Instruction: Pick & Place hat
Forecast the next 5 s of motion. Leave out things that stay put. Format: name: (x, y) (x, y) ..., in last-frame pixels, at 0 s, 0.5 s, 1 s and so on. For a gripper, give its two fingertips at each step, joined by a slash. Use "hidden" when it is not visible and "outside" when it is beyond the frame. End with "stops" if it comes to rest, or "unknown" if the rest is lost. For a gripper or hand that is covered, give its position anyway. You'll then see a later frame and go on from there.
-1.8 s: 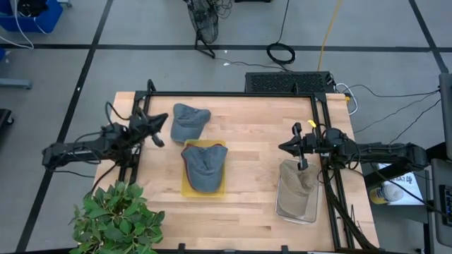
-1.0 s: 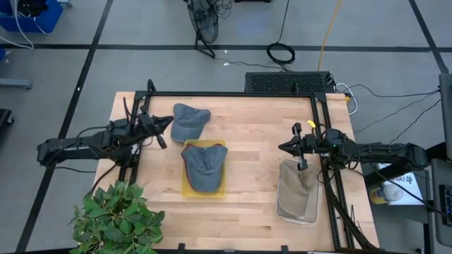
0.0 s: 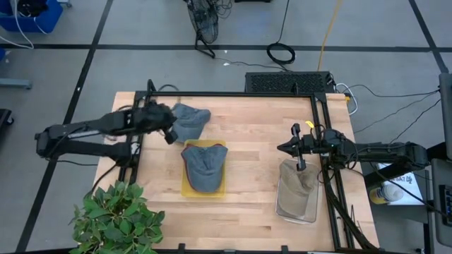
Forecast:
blue-grey baseball cap: (189, 122) (190, 123) (191, 124) (195, 125) (196, 124) (196, 124) (196, 124) (195, 124) (193, 123) (197, 116) (210, 104)
robot's left gripper: (178, 117)/(178, 117) (190, 115)/(193, 119) (183, 116)/(188, 125) (199, 123)/(202, 130) (200, 107)/(201, 116) (196, 115)/(195, 124) (194, 118)/(194, 127) (193, 122)/(193, 130) (195, 122)/(196, 130) (196, 118)/(196, 119) (208, 105)/(208, 105)
robot's right gripper: (277, 148)/(277, 148) (277, 148)/(277, 148) (276, 149)/(276, 149) (276, 149)/(276, 149) (278, 159)/(278, 158) stops

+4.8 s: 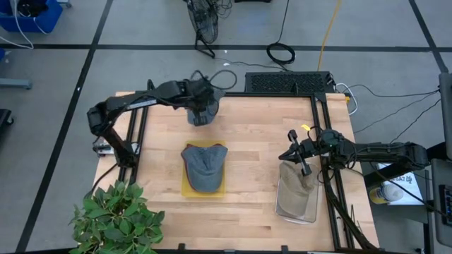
blue-grey baseball cap: (206, 107) (206, 127) (203, 156) (202, 165) (204, 168) stops
robot's left gripper: (204, 105)/(204, 106) (201, 124)/(201, 124) (202, 161)/(202, 161) (204, 167)/(204, 167) (207, 174)/(207, 174) (208, 175)/(208, 175) (207, 175)/(208, 178) (205, 180)/(206, 185) (206, 161)/(206, 164) (186, 138)/(186, 138) (165, 131)/(165, 131)
robot's right gripper: (278, 159)/(278, 158) (278, 159)/(278, 159) (279, 154)/(279, 154) (281, 152)/(281, 152) (282, 152)/(282, 151) (282, 151)/(282, 151) (282, 152)/(282, 152) (281, 152)/(281, 152) (281, 159)/(281, 159) (280, 160)/(280, 160) (282, 149)/(282, 149)

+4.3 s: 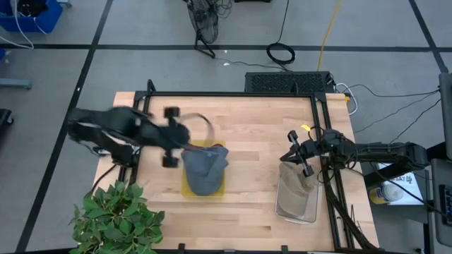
robot's left gripper: (191, 138)/(191, 139) (172, 134)/(172, 134) (165, 131)/(165, 132) (172, 138)/(172, 138) (175, 146)/(175, 146) (176, 145)/(176, 145) (177, 141)/(177, 142) stops
robot's right gripper: (280, 160)/(280, 160) (282, 157)/(282, 157) (283, 148)/(283, 148) (285, 154)/(285, 154) stops

